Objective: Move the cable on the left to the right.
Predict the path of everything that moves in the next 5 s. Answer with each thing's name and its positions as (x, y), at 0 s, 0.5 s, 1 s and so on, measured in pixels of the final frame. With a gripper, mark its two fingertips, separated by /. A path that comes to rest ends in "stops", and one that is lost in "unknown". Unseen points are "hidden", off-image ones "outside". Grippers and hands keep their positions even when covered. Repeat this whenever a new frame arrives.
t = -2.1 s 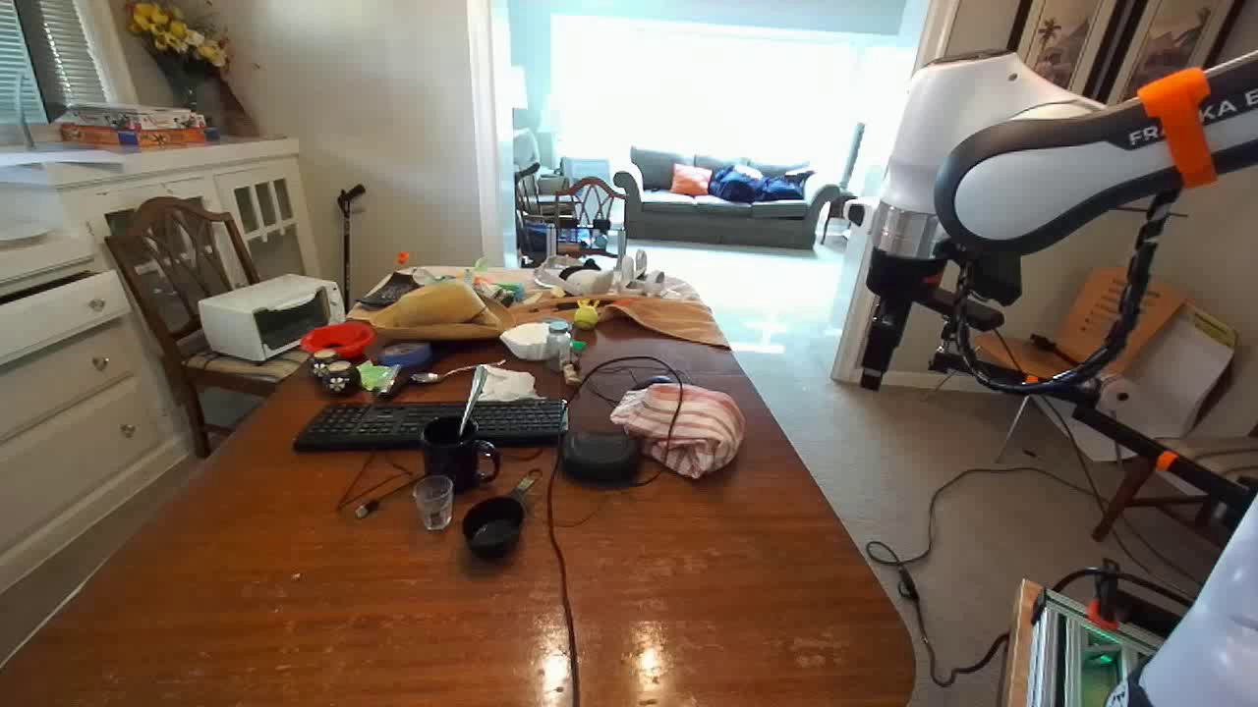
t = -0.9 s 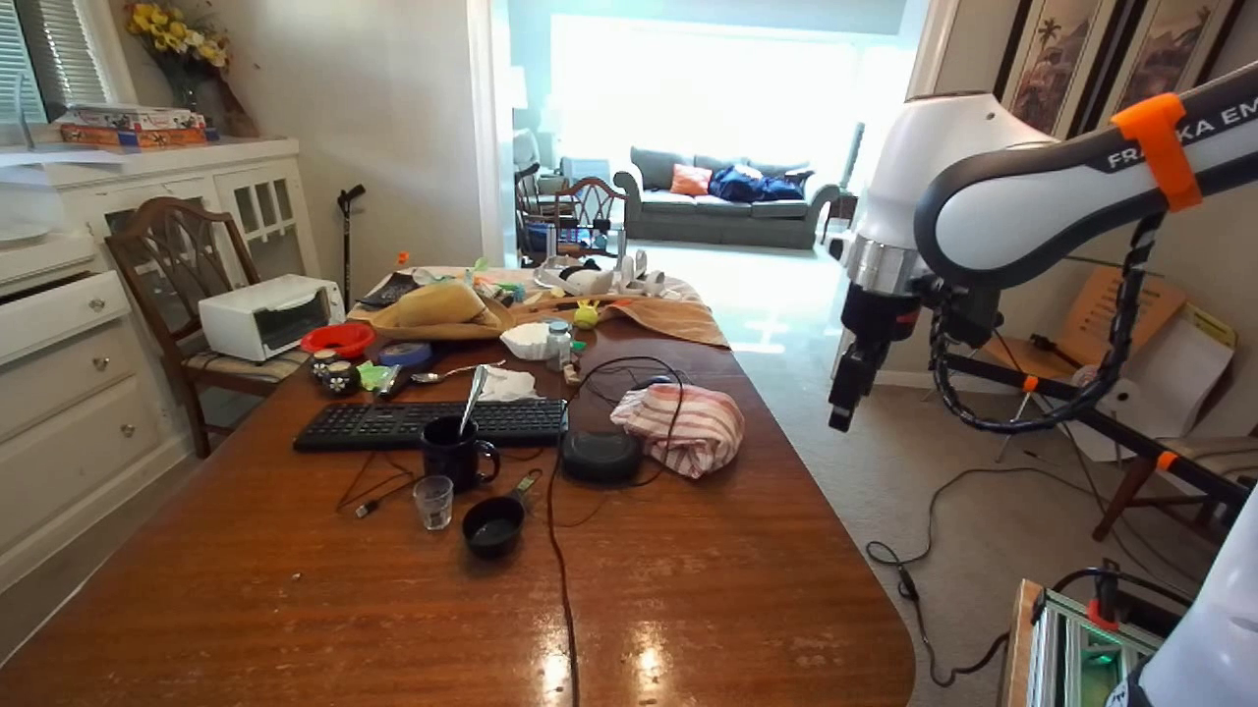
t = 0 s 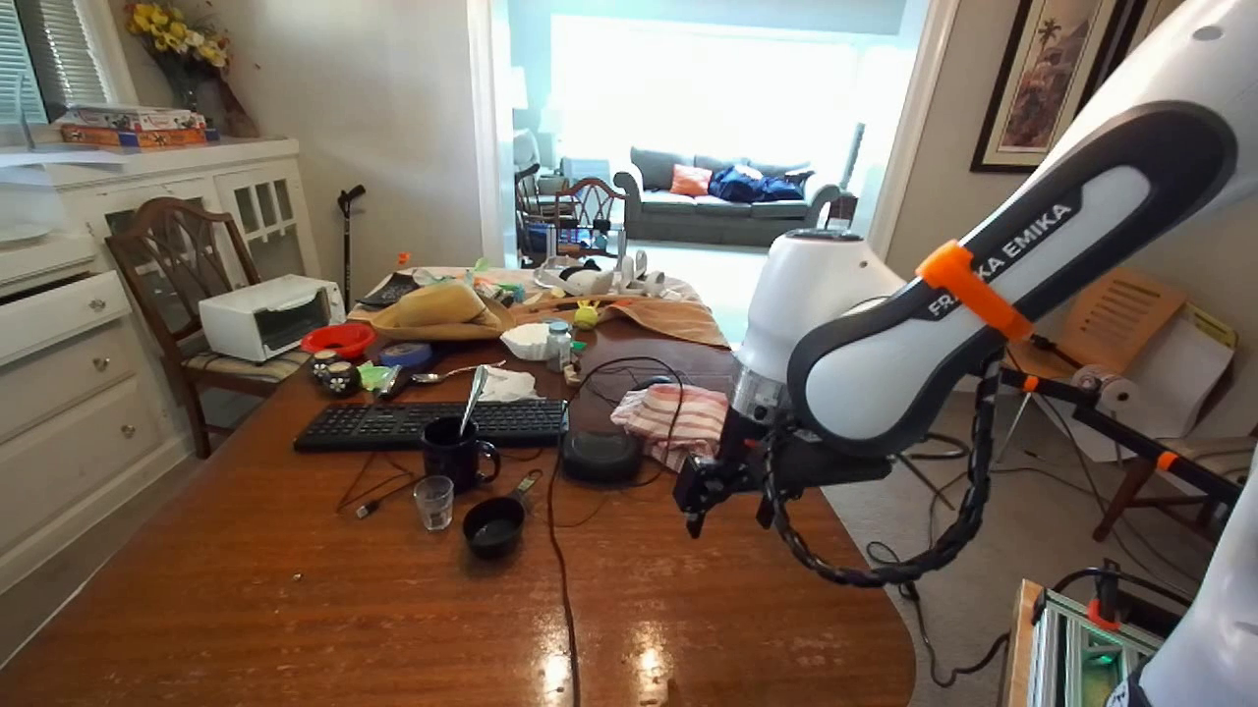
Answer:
long black cable: (574, 475) (574, 475) (574, 475) (574, 475) (574, 475) (574, 475) (571, 478) (550, 477) (518, 474) (496, 457) (518, 388)
gripper: (759, 525)/(695, 534) (733, 567)/(663, 568) (713, 573)/(643, 572) (663, 634)/(587, 636) (628, 654)/(551, 660) (593, 660)/(540, 664) (563, 665)/(554, 665) (555, 663)/(548, 664) (502, 547)/(496, 544) (487, 443)/(484, 438) (508, 344)/(507, 338)

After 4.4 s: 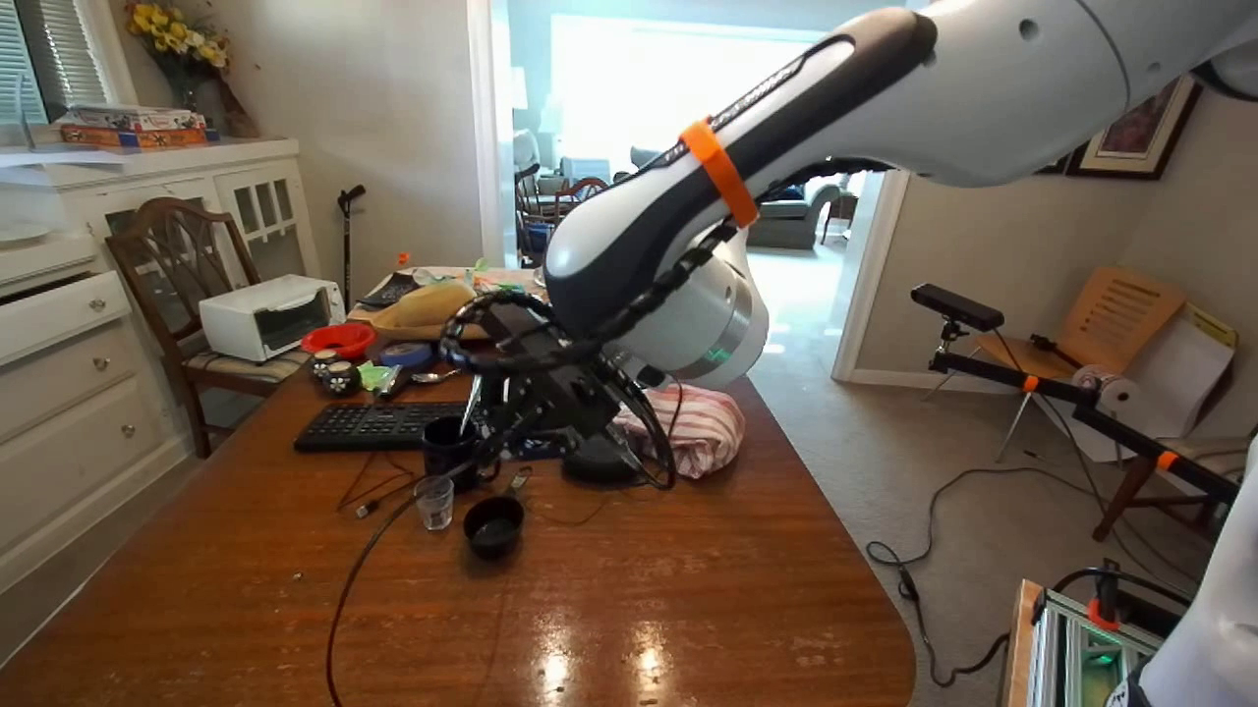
long black cable: (491, 471) (514, 402) (537, 333) (570, 308) (593, 351) (601, 388) (605, 420) (608, 435) (611, 450) stops
gripper: (487, 463)/(482, 458) (500, 362)/(498, 356) (535, 262)/(535, 257) (591, 196)/(592, 191) (656, 266)/(657, 261) (701, 341)/(701, 336) (662, 419)/(661, 415) (643, 449)/(639, 430) (607, 452)/(591, 398) (572, 504)/(538, 440) (619, 492)/(562, 444)

